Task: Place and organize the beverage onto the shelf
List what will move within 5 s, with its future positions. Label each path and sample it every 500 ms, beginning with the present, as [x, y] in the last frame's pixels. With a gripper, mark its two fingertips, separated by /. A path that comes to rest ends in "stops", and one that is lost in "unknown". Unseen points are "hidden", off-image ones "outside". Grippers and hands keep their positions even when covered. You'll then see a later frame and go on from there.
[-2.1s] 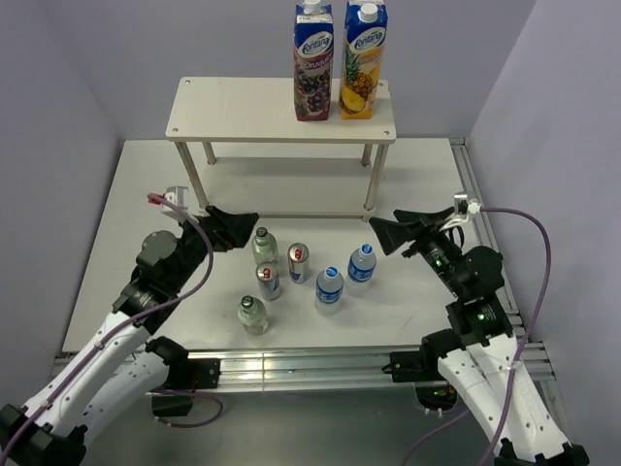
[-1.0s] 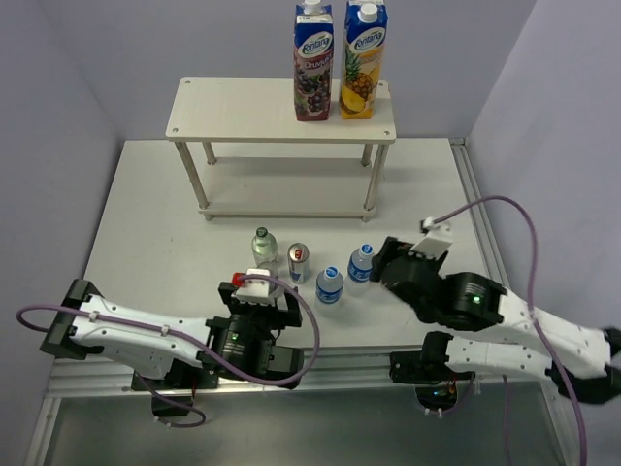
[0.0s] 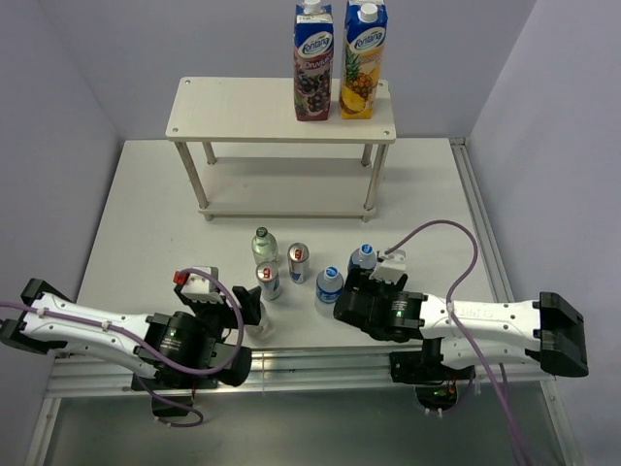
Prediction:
blue-label water bottle: [360, 271] [360, 267] [361, 258] [354, 244] [347, 201] [350, 179] [349, 167] [345, 161] [344, 160] [337, 158] [340, 158]
blue-label water bottle: [329, 291] [321, 286] [317, 284] stops
robot's right gripper: [349, 280]/[380, 286] [345, 275]/[376, 281] [348, 257]/[371, 264] [343, 251]/[367, 255] [329, 200]/[353, 205] [339, 184]/[360, 188] [336, 171]/[357, 177] [336, 158]/[356, 163] [339, 159]/[359, 164] [325, 162]/[345, 165] [325, 169]/[347, 172]

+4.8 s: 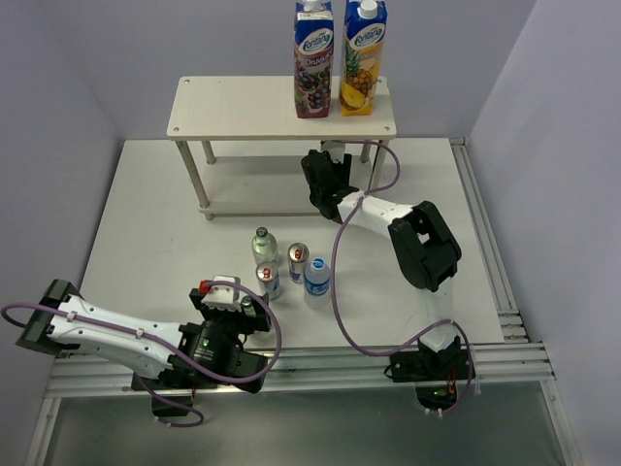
blue-label water bottle: [338, 157] [344, 158] [343, 156] [340, 155] [340, 155] [340, 162] [342, 174] [357, 237] [357, 294] [354, 332] [349, 345]
robot's right gripper: [323, 169]/[344, 172] [336, 165]/[357, 168] [337, 148]/[358, 153] [330, 145]/[356, 149] [333, 147]/[354, 150] [339, 160]/[361, 163] [334, 183]/[358, 186] [362, 247]/[386, 254] [344, 304]/[369, 310] [350, 341]/[375, 344] [333, 326]/[368, 329]

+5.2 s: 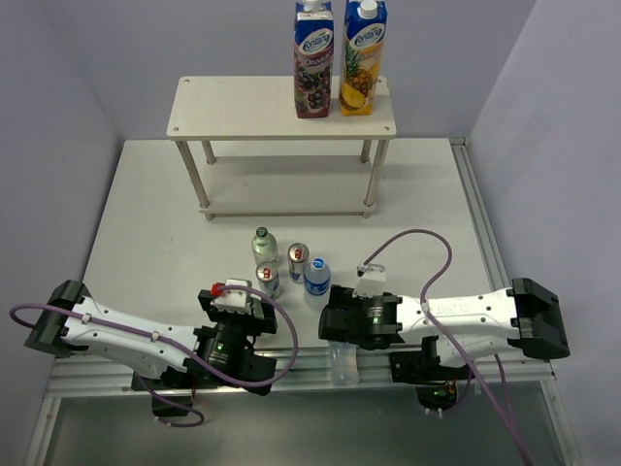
blue-label water bottle: [343, 346] [332, 345] [329, 347] [334, 338] [361, 296] hidden hidden [357, 196] [358, 192] [345, 166] [329, 156]
robot's right gripper: [333, 313]/[368, 318] [320, 318]/[355, 320] [317, 324]/[347, 325] [327, 324]/[347, 325] [360, 260]/[383, 264] [353, 200]/[377, 210] [365, 148]/[396, 148] [359, 173]/[388, 169] [351, 180]/[374, 178] [335, 154]/[356, 153] [314, 136]/[334, 134]

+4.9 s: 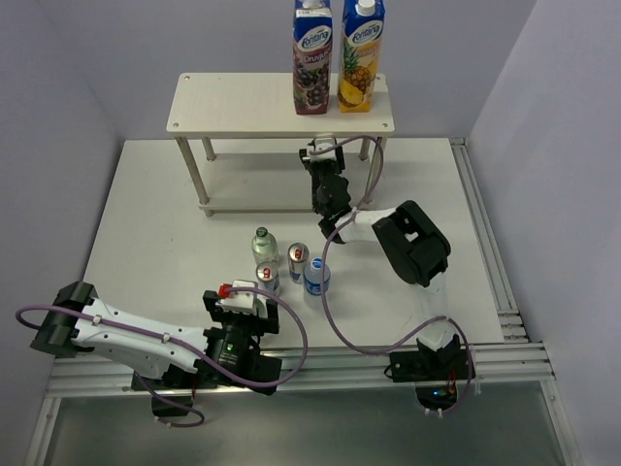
blue-label water bottle: [327, 157] [339, 152] [341, 153] [335, 161] [341, 158] stops
robot's left gripper: [234, 290]/[273, 295] [234, 290]/[273, 296] [235, 290]/[274, 296] [235, 290]/[274, 296] [235, 290]/[274, 296] [236, 291]/[275, 296] [236, 291]/[275, 296] [225, 282]/[265, 284] [212, 268]/[252, 269] [219, 270]/[258, 274] [220, 271]/[259, 275]
robot's right gripper: [315, 140]/[335, 139] [329, 131]/[348, 130] [332, 133]/[352, 133] [327, 155]/[357, 153] [328, 165]/[359, 162] [328, 168]/[361, 166] [322, 177]/[358, 172] [405, 209]/[431, 214] [338, 291]/[371, 284] [320, 306]/[353, 297] [305, 290]/[337, 280]

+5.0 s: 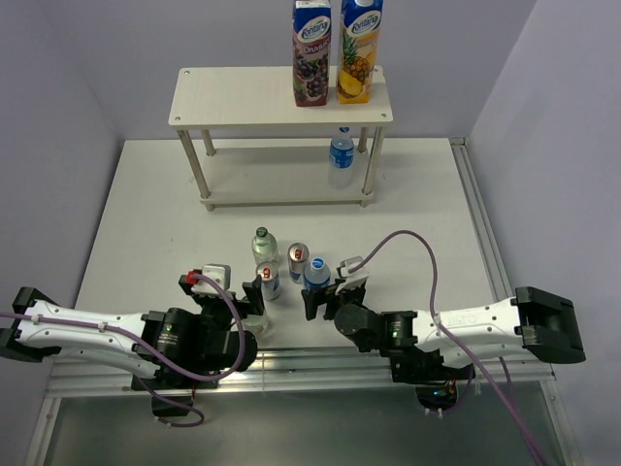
blue-label water bottle: [316, 283] [317, 278] [340, 267] [327, 201] [313, 166] stops
robot's left gripper: [220, 271]/[259, 275] [219, 272]/[259, 276] [218, 272]/[258, 276] [217, 273]/[257, 276] [216, 273]/[256, 276] [217, 274]/[257, 276] [218, 274]/[258, 276] [227, 272]/[267, 277] [266, 244]/[303, 254] [252, 293]/[289, 299] [240, 304]/[280, 306]
robot's right gripper: [303, 289]/[335, 279] [305, 272]/[323, 267] [327, 263]/[349, 259] [316, 195]/[338, 193] [302, 164]/[323, 161] [301, 156]/[322, 155] [295, 154]/[327, 152] [299, 179]/[335, 178] [324, 229]/[358, 226] [342, 254]/[375, 251] [348, 259]/[380, 256]

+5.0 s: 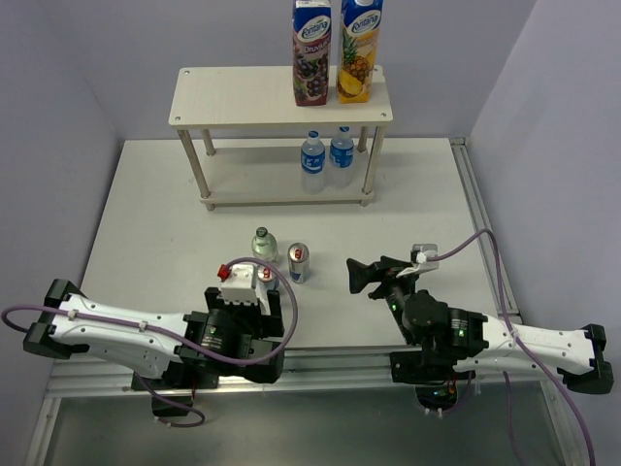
clear glass bottle with green cap: hidden [252, 316] [252, 316] [252, 316] [252, 316] [255, 312] [252, 302] [243, 268] [226, 199] [209, 120] [202, 105]
robot's left gripper: [239, 304]/[279, 305] [229, 309]/[266, 306] [230, 299]/[267, 297] [231, 296]/[259, 295] [237, 294]/[257, 294] [244, 289]/[253, 288] [238, 277]/[249, 275] [229, 236]/[241, 236] [226, 161]/[239, 161] [185, 50]/[200, 49] [185, 51]/[198, 50]
robot's right gripper: [348, 259]/[381, 257] [347, 263]/[379, 260] [345, 266]/[378, 263] [344, 266]/[376, 263] [344, 267]/[376, 264] [343, 266]/[376, 263] [343, 266]/[376, 263] [344, 267]/[376, 264] [344, 266]/[376, 263] [341, 268]/[374, 264] [340, 270]/[373, 265]

